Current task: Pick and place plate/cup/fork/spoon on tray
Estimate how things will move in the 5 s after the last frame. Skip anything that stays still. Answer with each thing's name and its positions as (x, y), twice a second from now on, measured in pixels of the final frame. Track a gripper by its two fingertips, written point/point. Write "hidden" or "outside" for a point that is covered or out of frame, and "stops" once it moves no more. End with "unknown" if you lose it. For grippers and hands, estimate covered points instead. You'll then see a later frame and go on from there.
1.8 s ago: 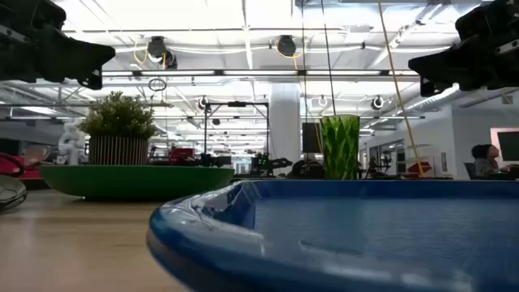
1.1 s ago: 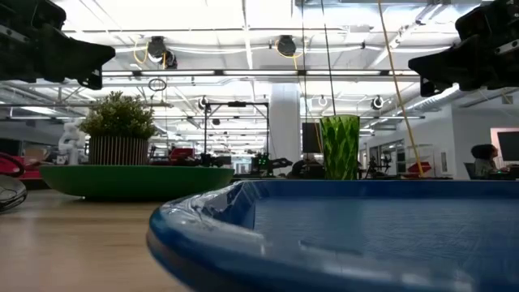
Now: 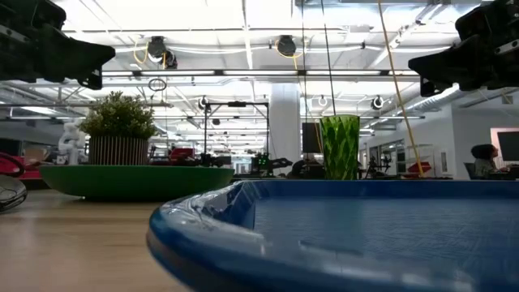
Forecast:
robot's right gripper: (409, 72)/(409, 72) (409, 72)/(409, 72) (409, 72)/(409, 72) (407, 72)/(407, 72) (404, 72)/(404, 72) (403, 65)/(403, 65) (403, 22)/(403, 22) outside outside outside outside

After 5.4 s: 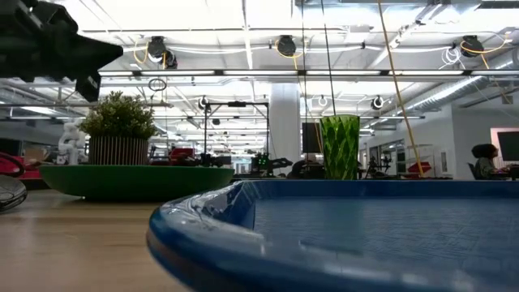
robot's left gripper: (121, 49)/(121, 48) outside outside outside (225, 5)/(225, 5) stops
robot's right gripper: outside outside (337, 2)/(337, 2) (342, 37)/(342, 37) (343, 69)/(343, 70) (343, 94)/(343, 94) (344, 109)/(343, 108) (346, 113)/(346, 113) stops

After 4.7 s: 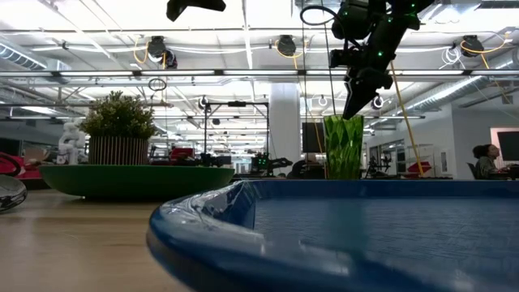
green faceted cup: (344, 151) (342, 148) (338, 136) (317, 86) (312, 53) (284, 31) (269, 32) (280, 64) (288, 90) (295, 116) (299, 118)
robot's left gripper: (224, 8)/(224, 8) (224, 8)/(224, 8) (224, 7)/(224, 6) (211, 21)/(211, 20) (180, 47)/(180, 46) (174, 33)/(174, 32) (157, 23)/(157, 23) (153, 19)/(154, 18) (155, 20)/(156, 19) (155, 19)/(155, 19) (151, 15)/(151, 14)
robot's right gripper: (346, 113)/(345, 113) (346, 113)/(345, 113) (342, 108)/(342, 108) (317, 42)/(317, 42) (319, 2)/(319, 2) outside outside (285, 7)/(285, 7) (290, 36)/(290, 36) (283, 50)/(283, 50) (286, 53)/(286, 53)

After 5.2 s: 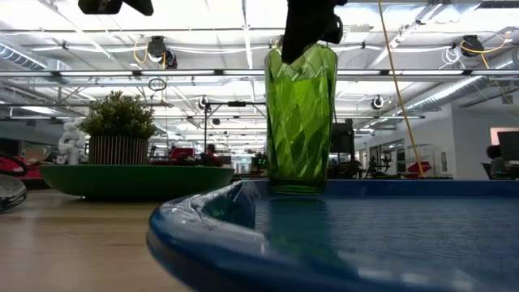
dark green plate: (136, 182) (136, 182) (136, 182) (136, 182) (136, 182) (136, 182) (136, 182) (136, 182) (136, 182) (137, 172) (148, 146)
robot's left gripper: (150, 14)/(150, 13) (152, 15)/(152, 14) (152, 15)/(152, 14) (144, 9)/(145, 8) (110, 50)/(108, 33) (75, 113)/(60, 100) (121, 130)/(112, 129) (116, 161)/(96, 170) (111, 188)/(86, 201) (109, 194)/(102, 198) (108, 132)/(107, 132)
robot's right gripper: (288, 55)/(288, 55) (291, 64)/(292, 66) (280, 57)/(284, 65) (272, 42)/(281, 58) (277, 3)/(286, 26) outside/(290, 10) outside/(295, 3) outside outside outside outside

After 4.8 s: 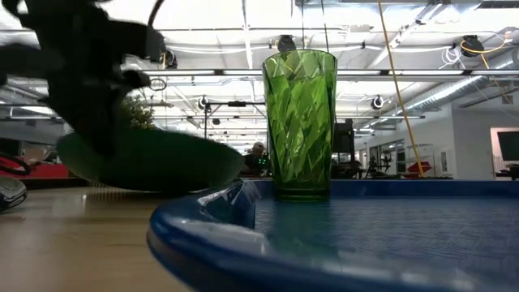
dark green plate: (151, 160) (143, 118) (174, 42) (204, 11) (223, 12) (241, 12) (243, 12) (245, 12) (257, 8) (283, 21) (313, 20)
robot's left gripper: (110, 155)/(109, 156) (113, 95)/(112, 94) (153, 14)/(152, 14) outside outside outside outside outside outside outside outside

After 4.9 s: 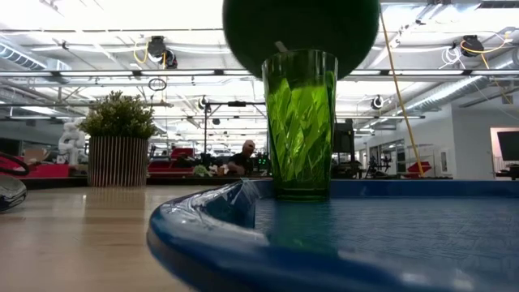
dark green plate: (301, 22) (362, 14) (420, 12) (472, 19) (500, 31) (493, 51) (484, 90) (481, 106) (478, 115) (474, 126) (468, 150)

